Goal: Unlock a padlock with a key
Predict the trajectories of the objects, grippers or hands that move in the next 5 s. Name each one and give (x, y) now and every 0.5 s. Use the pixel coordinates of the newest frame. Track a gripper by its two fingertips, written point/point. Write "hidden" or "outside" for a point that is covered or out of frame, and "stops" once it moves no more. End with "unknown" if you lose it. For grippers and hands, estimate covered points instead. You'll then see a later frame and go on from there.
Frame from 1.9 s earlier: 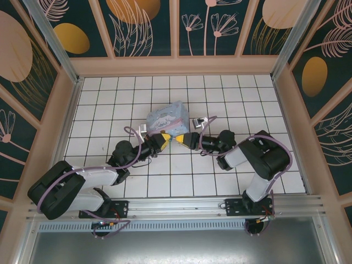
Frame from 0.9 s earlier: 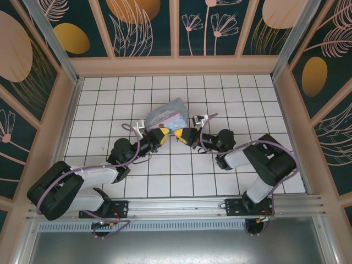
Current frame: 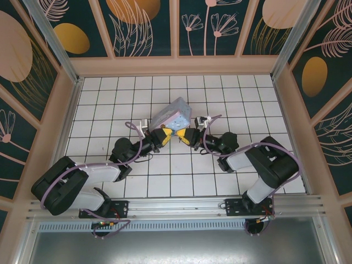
light blue cartoon tin box: (171, 117) (168, 114) (167, 118) (171, 130) (173, 137) (174, 138) (175, 137) (175, 137) (176, 136) (176, 139) (175, 139)
small blue padlock: (173, 133) (173, 132) (172, 135) (173, 145) (174, 152) (175, 154) (175, 153) hidden hidden hidden hidden
small silver keys: (178, 136) (177, 135) (175, 138) (176, 148) (177, 153) hidden hidden hidden hidden (178, 166) hidden
robot's left gripper: (172, 131)/(172, 130) (172, 130)/(171, 129) (170, 134)/(171, 133) (173, 143)/(174, 142) (173, 151)/(174, 151) (175, 153)/(176, 153) (176, 153)/(177, 153) (176, 152)/(177, 152) (177, 150)/(178, 149) (177, 155)/(178, 155) (175, 157)/(176, 157)
robot's right gripper: (178, 132)/(178, 132) (175, 130)/(175, 130) (175, 133)/(175, 134) (183, 141)/(187, 146) (182, 151)/(191, 151) (178, 162)/(188, 157) (181, 160)/(189, 155) (181, 158)/(188, 154) (183, 155)/(183, 155) (180, 150)/(186, 147) (176, 159)/(182, 155)

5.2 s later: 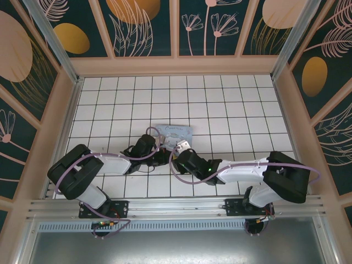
robot's left gripper: (174, 157)/(175, 156) (176, 157)/(177, 157) (176, 156)/(177, 156) (176, 156)/(177, 156) (176, 155)/(177, 155) (177, 154)/(178, 153) (179, 152)/(180, 152) (180, 153)/(181, 153) (179, 155)/(180, 155) (178, 155)/(179, 155) (178, 152)/(179, 152)
robot's right gripper: (175, 159)/(181, 155) (181, 163)/(188, 158) (179, 170)/(186, 165) (180, 163)/(187, 159) (181, 161)/(186, 157) (181, 158)/(182, 158) (183, 158)/(183, 157) (184, 160)/(189, 157) (182, 160)/(188, 156) (179, 163)/(186, 158) (180, 157)/(181, 156)

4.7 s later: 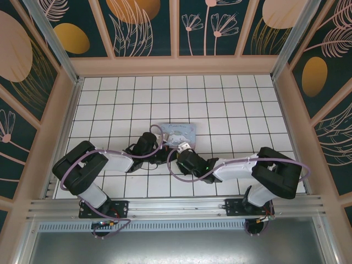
light blue cartoon tin box: (178, 136) (179, 136) (178, 138) (175, 135) (173, 130) (173, 130) (173, 130) (173, 129) stops
small blue padlock: hidden hidden (178, 156) (178, 153) (179, 150) (178, 148) (178, 148) (178, 148) (178, 148) (178, 147) (179, 144)
small silver keys: hidden hidden (179, 161) (178, 159) (180, 157) (179, 156) (179, 157) (178, 157) (177, 156) (176, 155) (177, 152)
robot's left gripper: (178, 155)/(179, 155) (179, 152)/(179, 151) (177, 154)/(178, 154) (170, 156)/(178, 153) (164, 143)/(176, 139) (156, 127)/(171, 123) (150, 123)/(166, 119) (150, 124)/(166, 120) (147, 125)/(164, 122) (146, 129)/(163, 128) (146, 129)/(164, 128)
robot's right gripper: (180, 160)/(185, 157) (181, 157)/(181, 156) (179, 157)/(185, 154) (179, 150)/(185, 148) (180, 141)/(187, 140) (182, 151)/(188, 150) (177, 149)/(183, 148) (178, 149)/(180, 149) stops

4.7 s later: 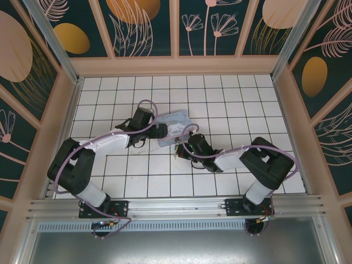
light blue cartoon tin box: (174, 128) (174, 126) (175, 124) (175, 123) (172, 121) stops
small blue padlock: (177, 146) (179, 142) (182, 138) (184, 134) (188, 128) (192, 133) (201, 142) (207, 147) stops
small silver keys: (175, 155) (178, 150) (180, 146) (182, 141) (187, 135) (190, 140) (197, 148) (202, 153) stops
robot's left gripper: (145, 129)/(163, 128) (147, 128)/(164, 127) (149, 127)/(165, 127) (150, 126)/(166, 125) (151, 126)/(166, 125) (150, 126)/(167, 125) (148, 126)/(166, 124) (140, 109)/(158, 105) (104, 108)/(126, 104) (91, 123)/(112, 118) (91, 123)/(111, 119)
robot's right gripper: (178, 148)/(178, 148) (180, 145)/(180, 145) (182, 143)/(182, 143) (185, 135)/(185, 135) (189, 128)/(189, 128) (191, 132)/(191, 132) (203, 146)/(203, 147) (213, 130)/(227, 138) (240, 107)/(259, 116) (244, 120)/(264, 127) (236, 122)/(256, 123)

